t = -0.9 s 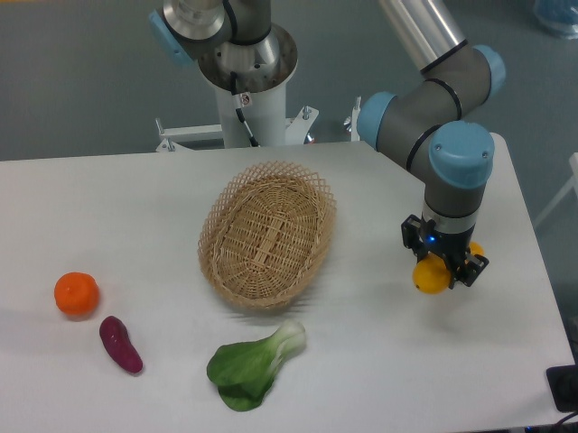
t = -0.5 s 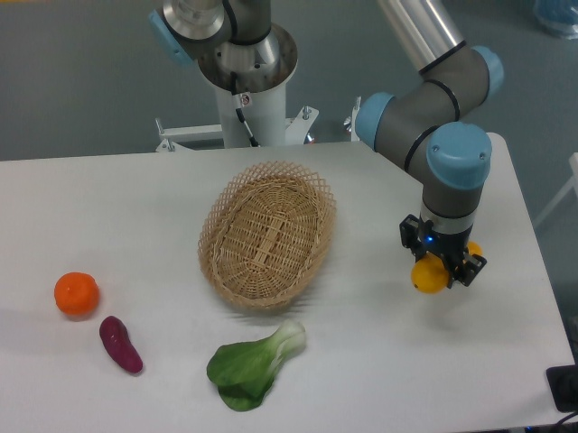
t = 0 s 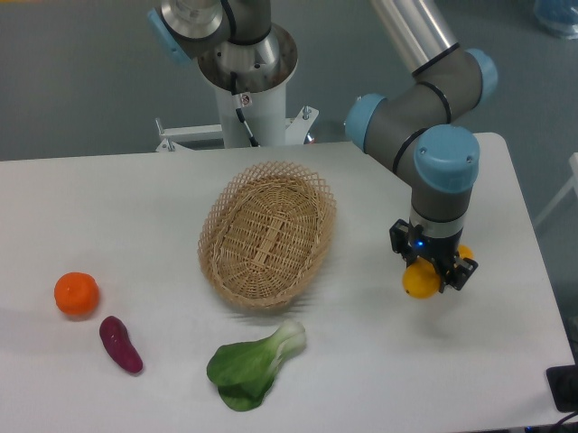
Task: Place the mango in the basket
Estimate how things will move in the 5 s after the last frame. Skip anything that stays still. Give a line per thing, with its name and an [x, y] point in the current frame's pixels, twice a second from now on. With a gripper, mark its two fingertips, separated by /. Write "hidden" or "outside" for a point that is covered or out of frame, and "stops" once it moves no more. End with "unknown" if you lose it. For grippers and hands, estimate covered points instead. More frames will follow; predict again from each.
yellow mango: [434, 272] [416, 279] [388, 279] [351, 271] [314, 263] [276, 255] [265, 255] [259, 261] stops
gripper: [438, 286]/[416, 272] [421, 293]/[398, 280] [393, 294]/[371, 281] [345, 276]/[326, 262] [307, 263]/[290, 248] [276, 270]/[260, 255] [264, 270]/[246, 252] [266, 274]/[242, 249] [275, 280]/[243, 249] [300, 282]/[262, 254] [351, 281]/[308, 257]

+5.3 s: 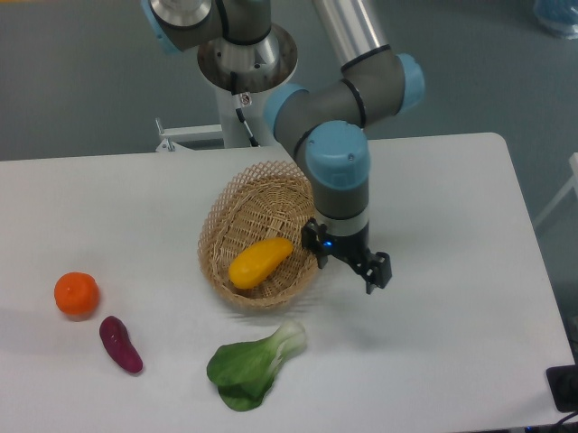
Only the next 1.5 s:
gripper: [368, 288]/[324, 265] [408, 302]/[360, 280] [437, 303]/[388, 280] [445, 307]/[397, 281]

